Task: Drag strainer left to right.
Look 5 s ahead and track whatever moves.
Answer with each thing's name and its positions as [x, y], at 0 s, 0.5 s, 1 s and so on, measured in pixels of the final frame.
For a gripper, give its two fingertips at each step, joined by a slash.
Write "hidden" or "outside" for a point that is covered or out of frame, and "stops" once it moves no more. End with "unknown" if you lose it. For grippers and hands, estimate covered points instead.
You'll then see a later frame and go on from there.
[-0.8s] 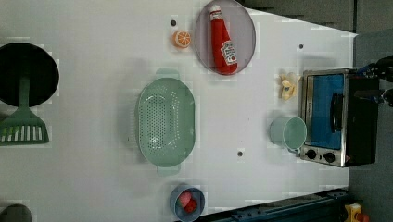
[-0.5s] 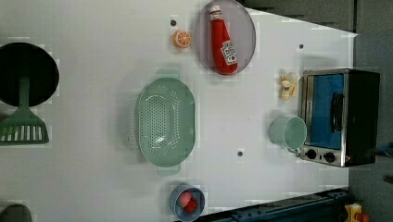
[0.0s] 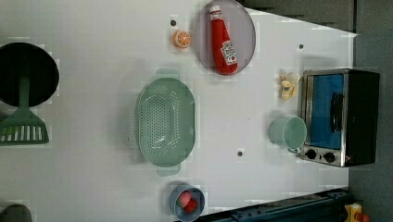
green oval strainer: [166, 122] [166, 122] [166, 122] [166, 122] [171, 122] [175, 123] [180, 123] [198, 119] [216, 117] [231, 117] [245, 118]
black robot gripper: outside [243, 131]/[269, 154] [190, 134]/[209, 162] [166, 116]/[176, 147] [171, 116]/[179, 146] [177, 117]/[185, 145] [186, 112]/[191, 140] [204, 106]/[207, 134] [219, 104]/[220, 130] [231, 105]/[233, 131] [243, 106]/[247, 130]

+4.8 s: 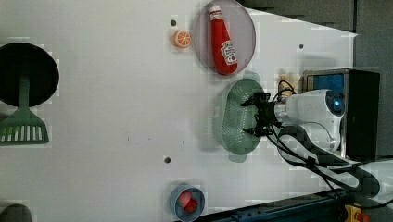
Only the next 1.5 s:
green oval strainer: [242, 117] [251, 118] [259, 119] [268, 120]
black robot gripper: [240, 105]/[243, 129] [249, 107]/[253, 131] [257, 109]/[264, 133] [266, 111]/[274, 134]

